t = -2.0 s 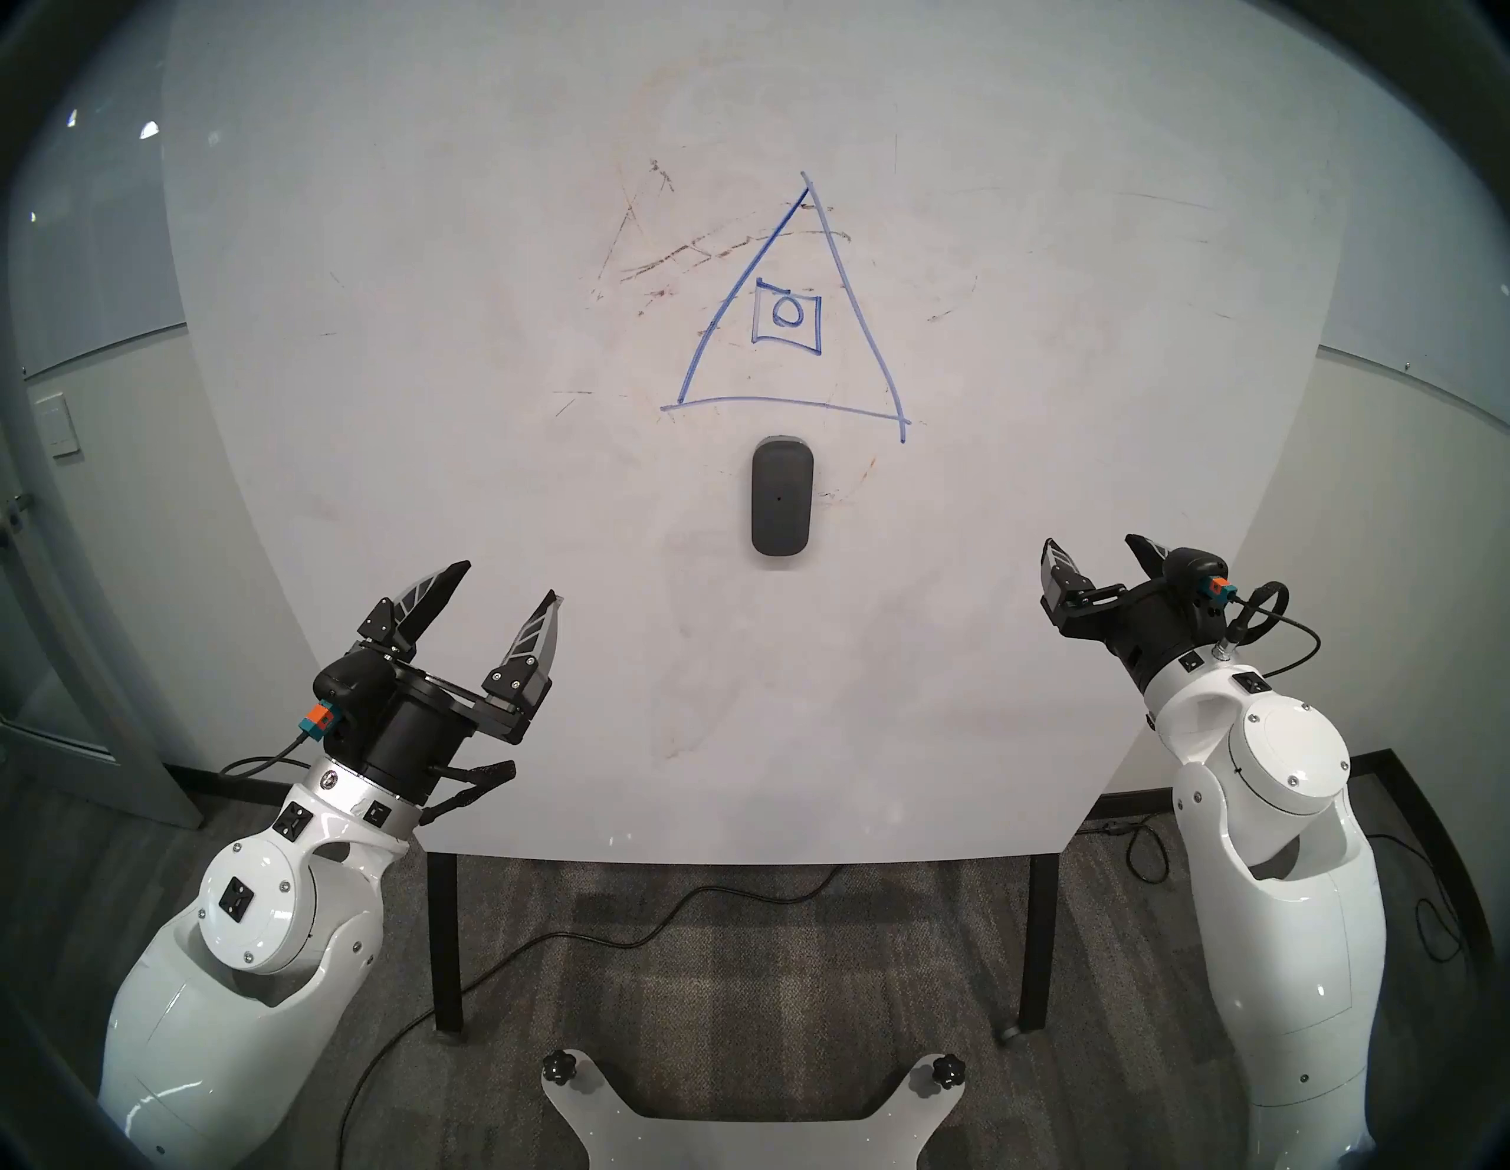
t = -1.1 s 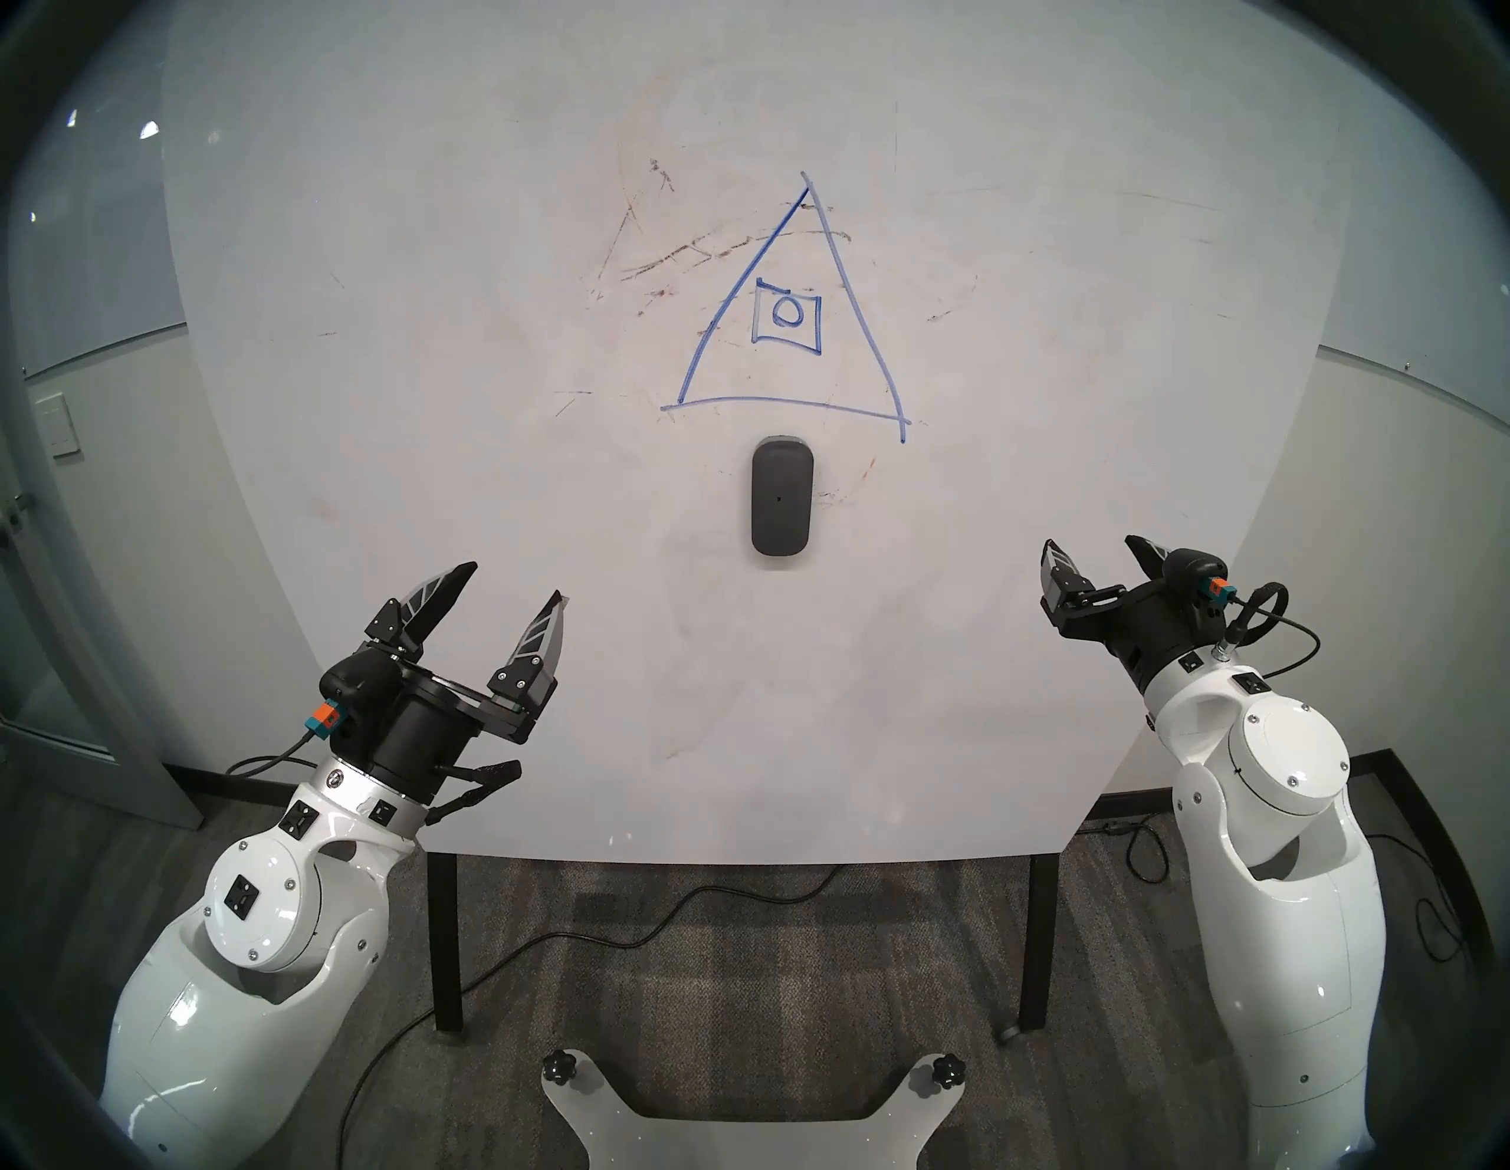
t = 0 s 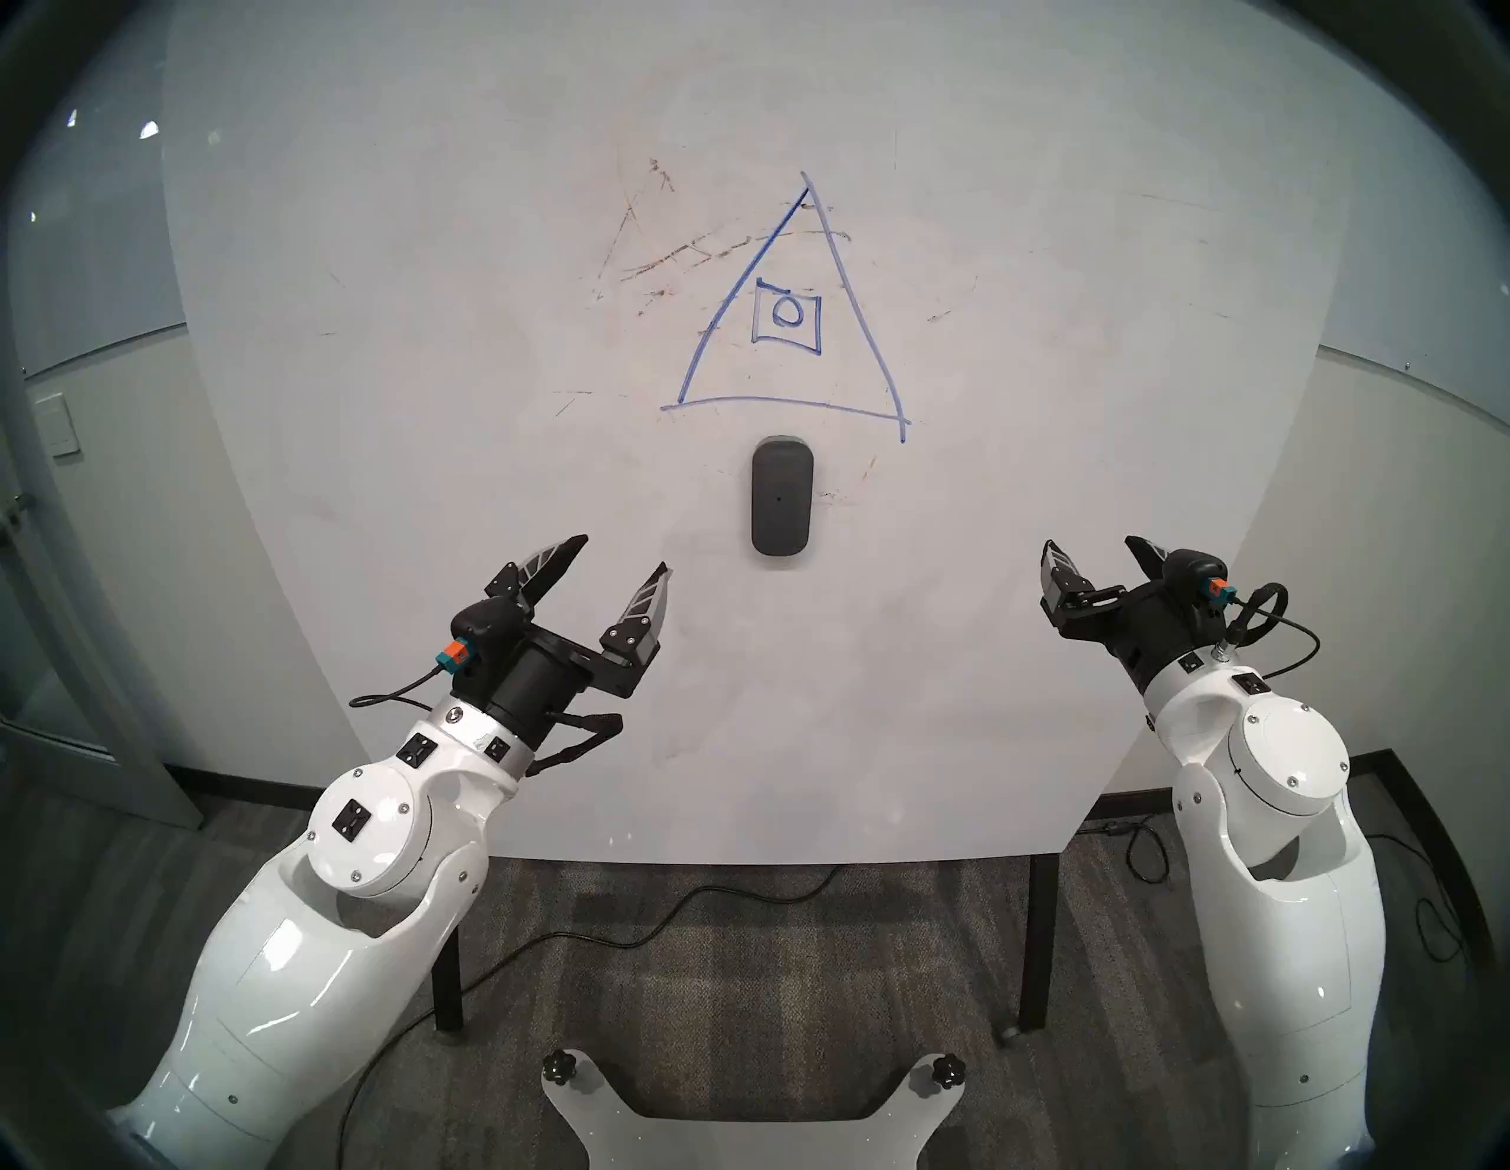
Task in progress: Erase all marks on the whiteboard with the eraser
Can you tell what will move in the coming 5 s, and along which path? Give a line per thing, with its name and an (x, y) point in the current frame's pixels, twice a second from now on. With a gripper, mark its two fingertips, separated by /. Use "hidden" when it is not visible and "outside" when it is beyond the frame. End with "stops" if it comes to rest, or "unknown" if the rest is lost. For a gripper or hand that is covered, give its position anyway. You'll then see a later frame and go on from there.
robot's left gripper: (590, 534)/(666, 560) (657, 527)/(731, 553) (738, 520)/(811, 547) (754, 495)/(835, 517) (751, 482)/(836, 495) (729, 480)/(811, 484) (737, 481)/(818, 484) (743, 481)/(823, 488) (735, 479)/(813, 485) (748, 483)/(818, 489) (755, 484)/(811, 489)

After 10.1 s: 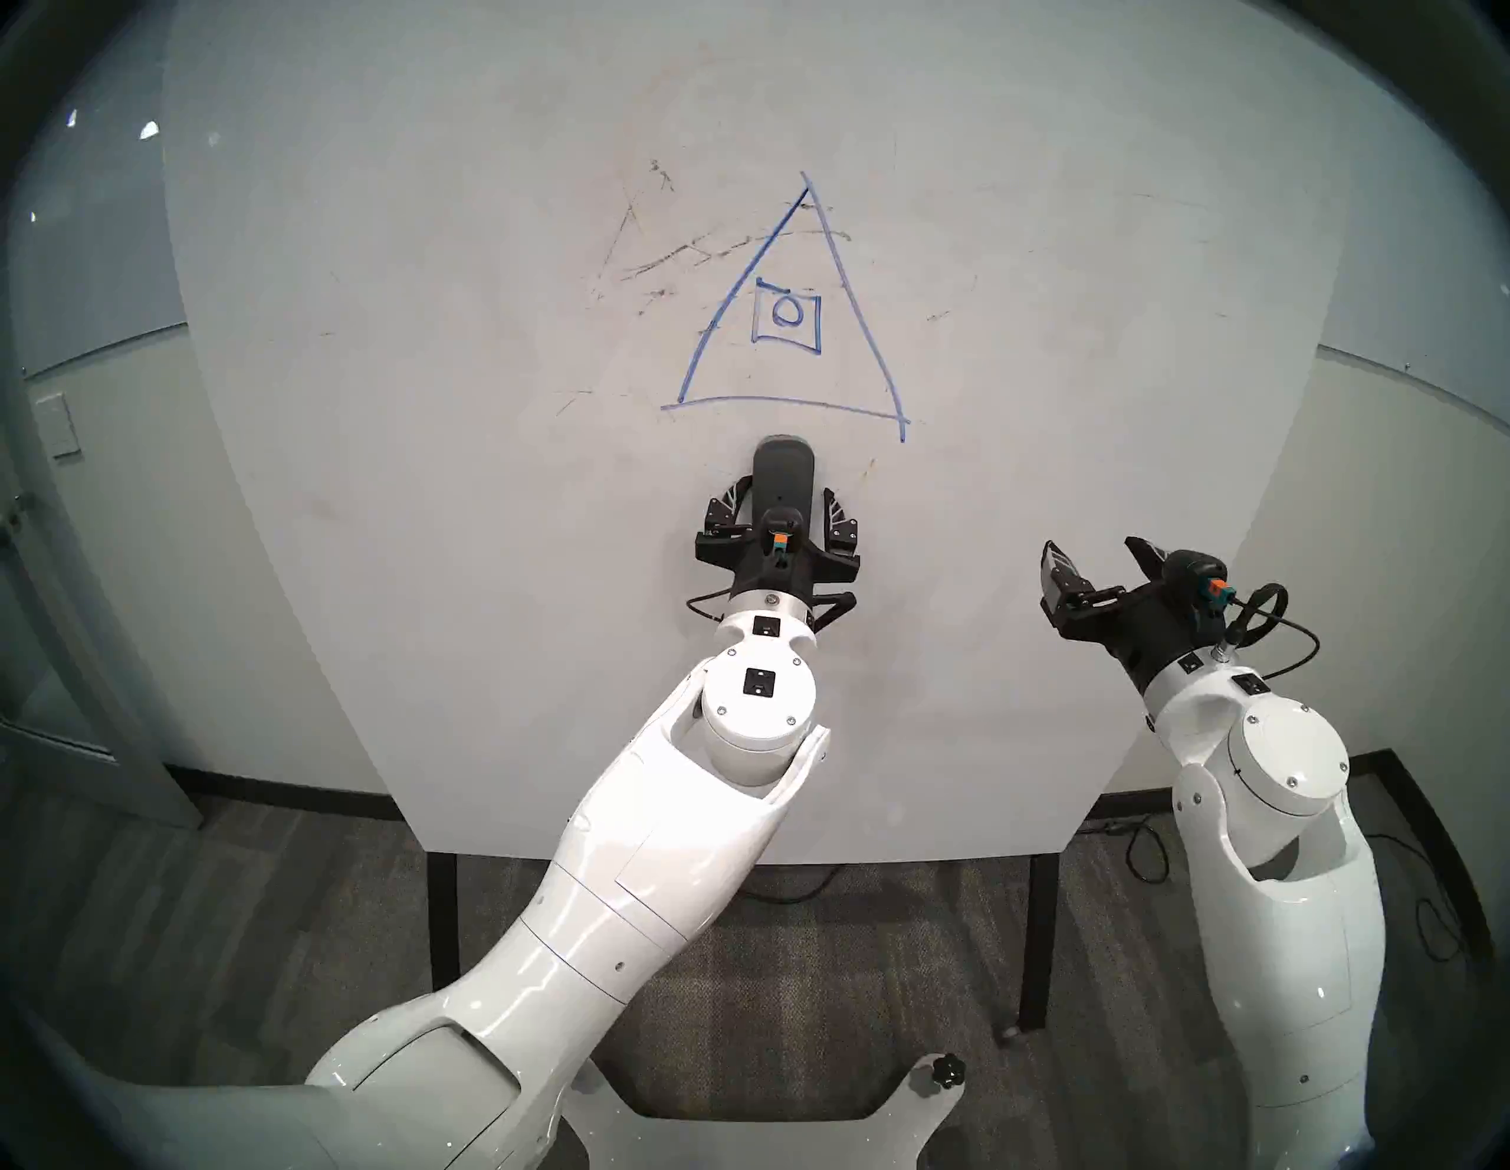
dark grey whiteboard eraser: (781, 498) (783, 498) (783, 498) (782, 496) (780, 491) (777, 486) (772, 479) (765, 468) (758, 451) (748, 415) (740, 360)
robot's left gripper: (752, 475)/(828, 486) (750, 474)/(827, 484) (764, 477)/(811, 483) (762, 473)/(807, 479) (759, 468)/(804, 474) (757, 462)/(802, 467) (753, 451)/(800, 454) (750, 438)/(798, 440) (745, 420)/(794, 422) (735, 387)/(785, 388) (720, 328)/(773, 329)

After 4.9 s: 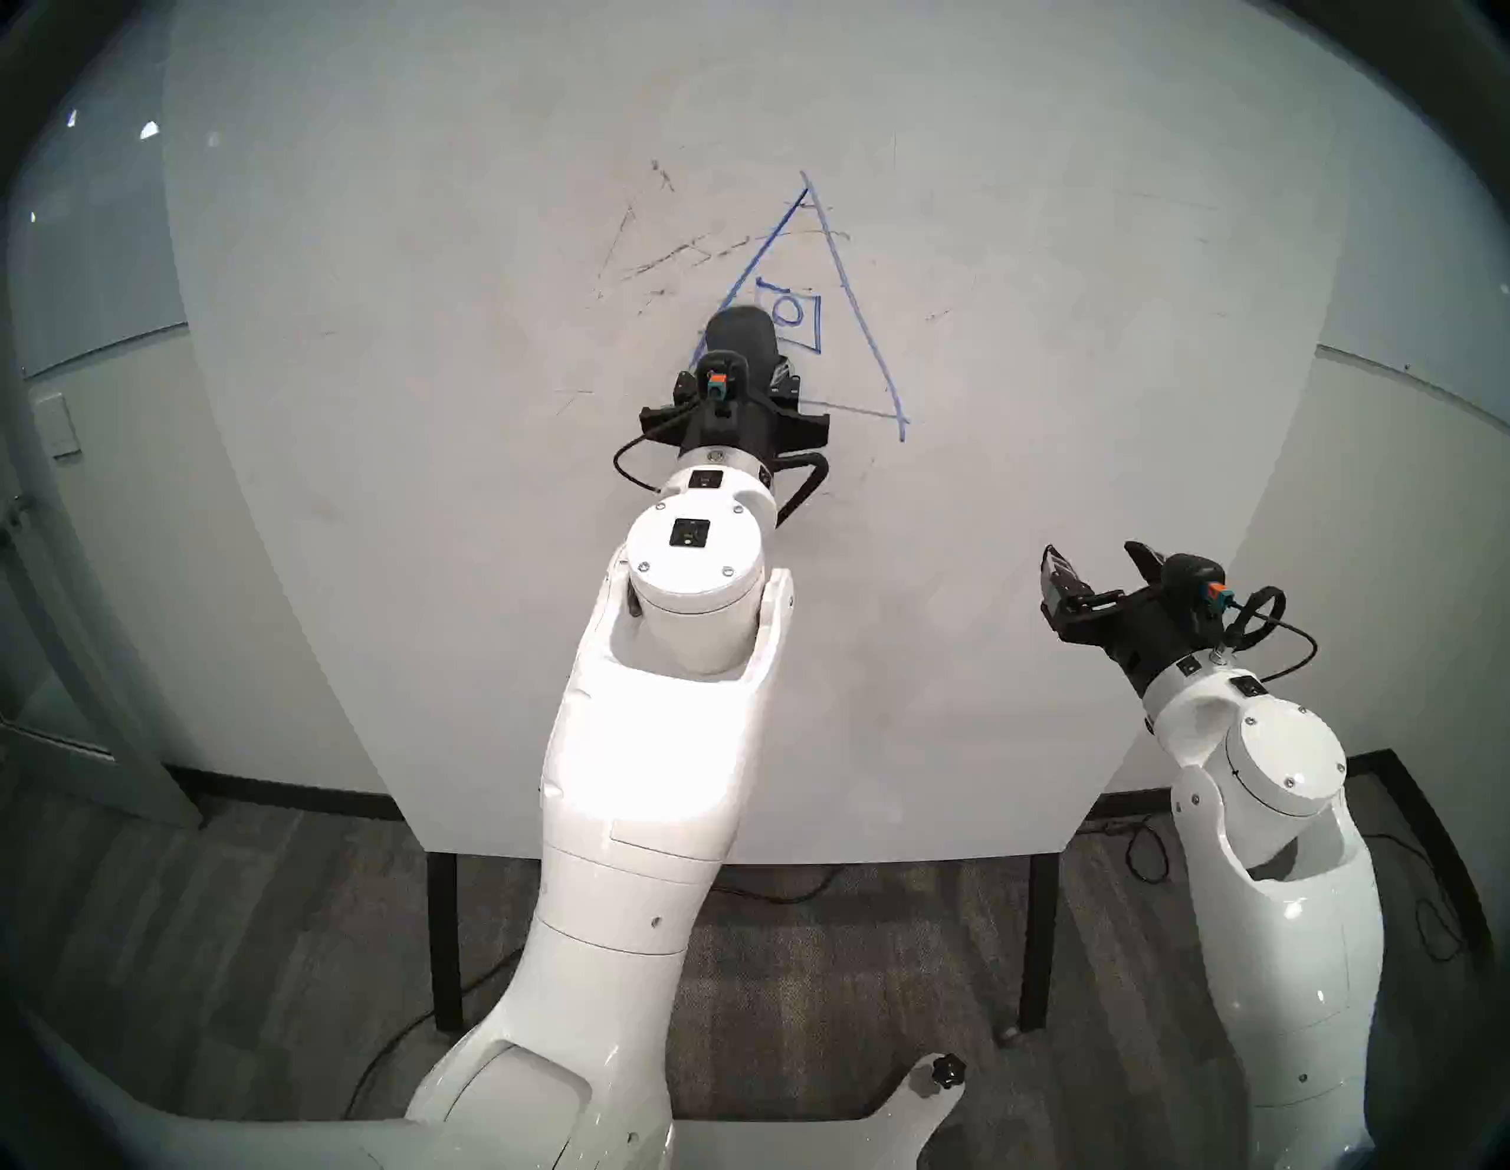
dark grey whiteboard eraser: (741, 375) (737, 297) (734, 219) (734, 205) (757, 184) (771, 177) stops
robot's left gripper: (726, 349)/(777, 350) (702, 238)/(755, 239) (717, 202)/(770, 203) (723, 192)/(775, 189) (751, 160)/(814, 161) (747, 144)/(850, 151) (732, 113)/(838, 125) (723, 83)/(833, 95) (750, 115)/(856, 126) (719, 131)/(822, 144) (740, 144)/(841, 165)

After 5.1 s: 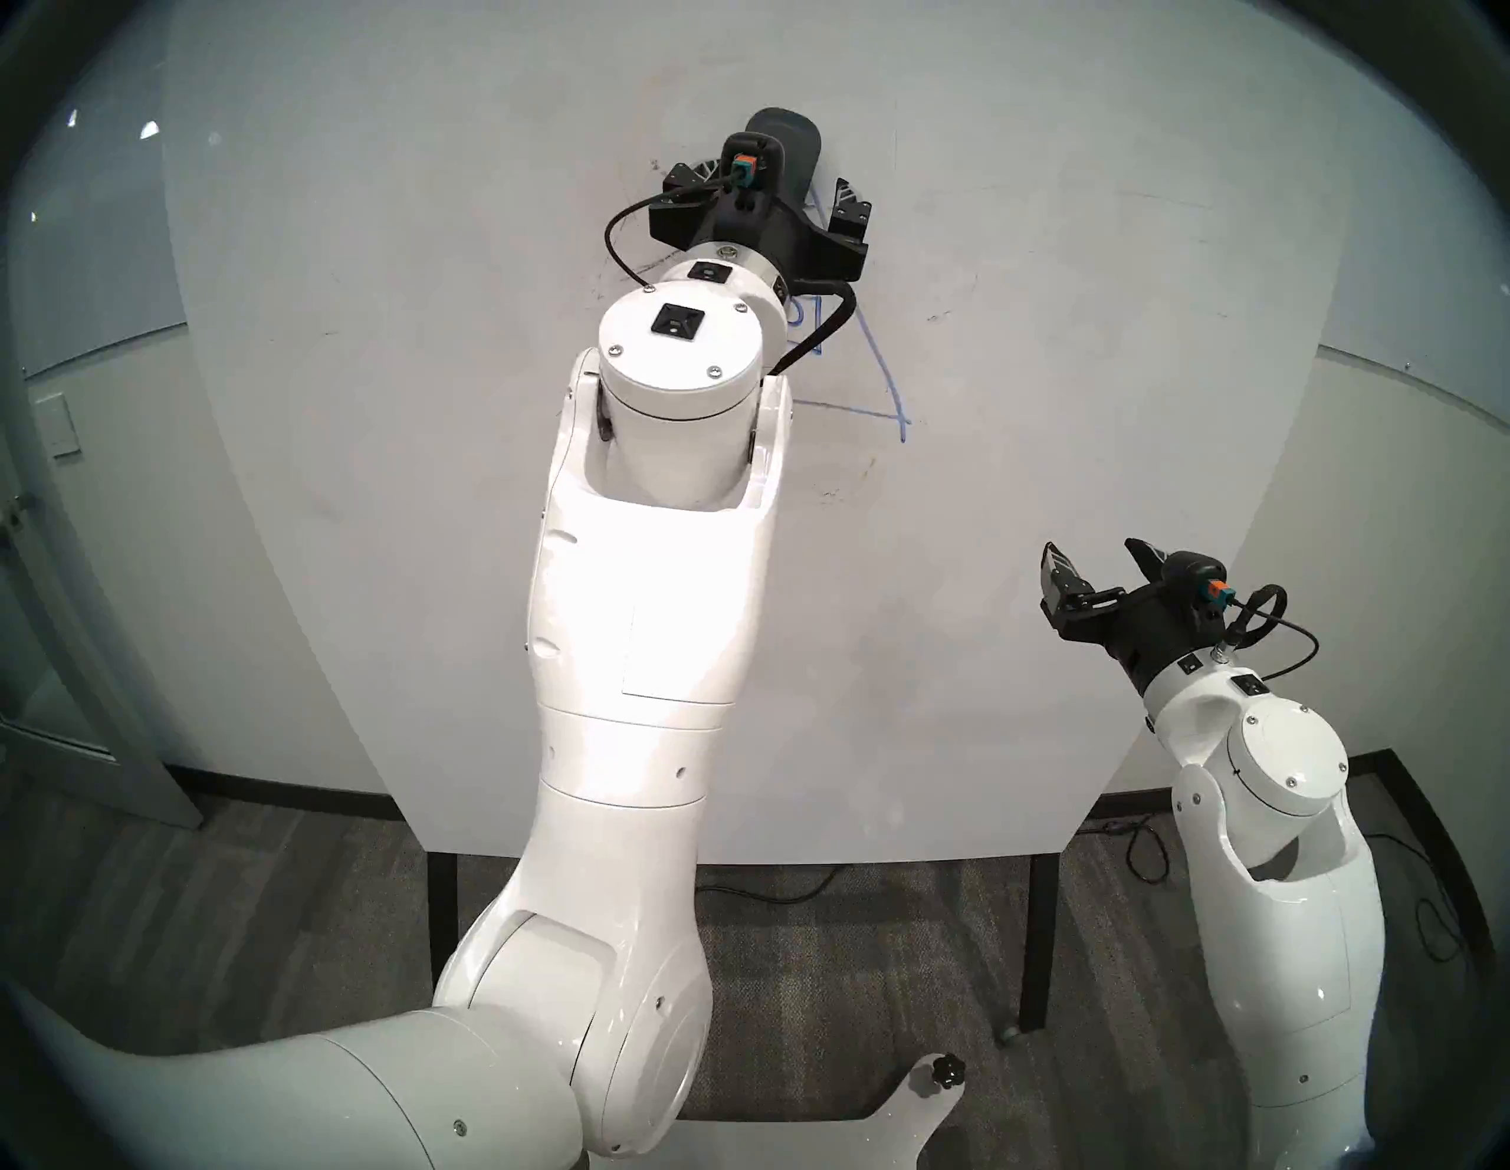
dark grey whiteboard eraser: (771, 177) (771, 177) (771, 177) (771, 177) (767, 175) (766, 206) (765, 245) (764, 269) (791, 264) (827, 256) (842, 252)
robot's left gripper: (742, 147)/(843, 168) (734, 153)/(834, 173) (724, 156)/(817, 175) (726, 155)/(814, 175) (734, 158)/(813, 179) (742, 174)/(797, 189) (748, 245)/(799, 263) (749, 255)/(798, 273) (758, 251)/(807, 269) (824, 242)/(873, 263) (825, 235)/(874, 256)

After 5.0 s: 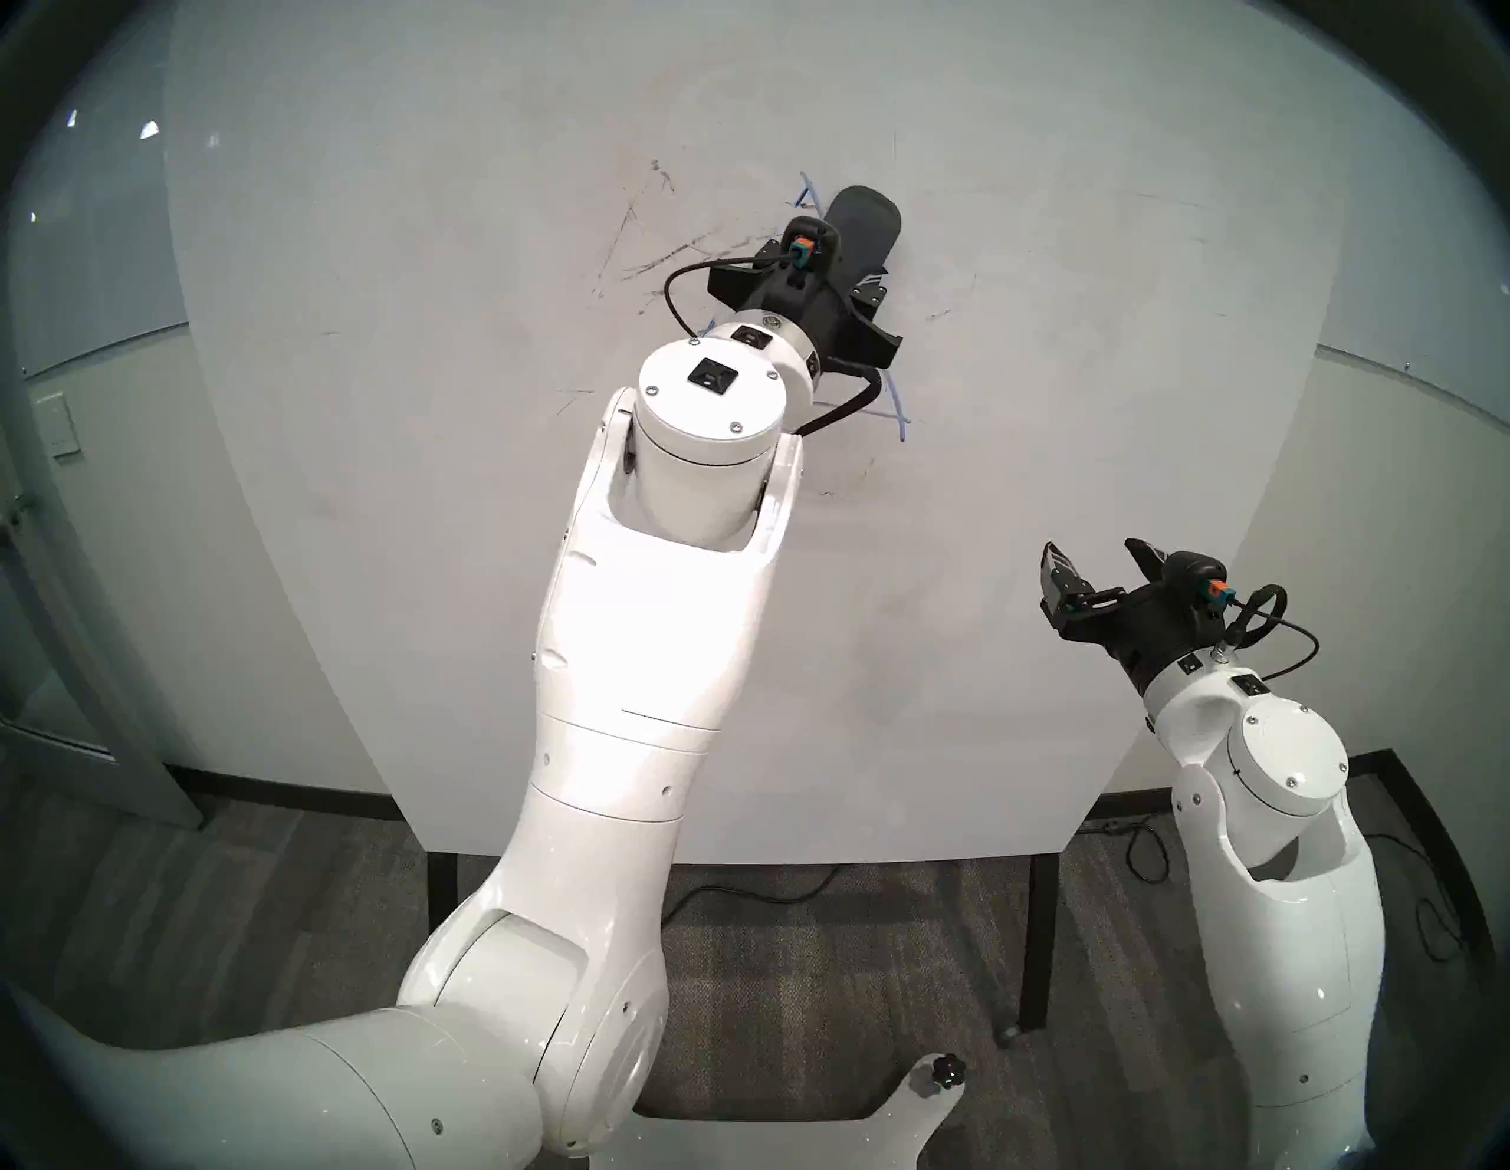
dark grey whiteboard eraser: (842, 252) (789, 230) (760, 224) (790, 220) (830, 238) (851, 263) (802, 239) (718, 205) (721, 209) (766, 221) (795, 224)
robot's left gripper: (825, 235)/(874, 256) (766, 214)/(816, 234) (740, 208)/(791, 229) (765, 202)/(815, 222) (845, 231)/(894, 252) (828, 247)/(877, 267) (780, 224)/(830, 243) (686, 186)/(738, 204) (694, 197)/(746, 215) (758, 210)/(807, 231) (783, 215)/(831, 236)

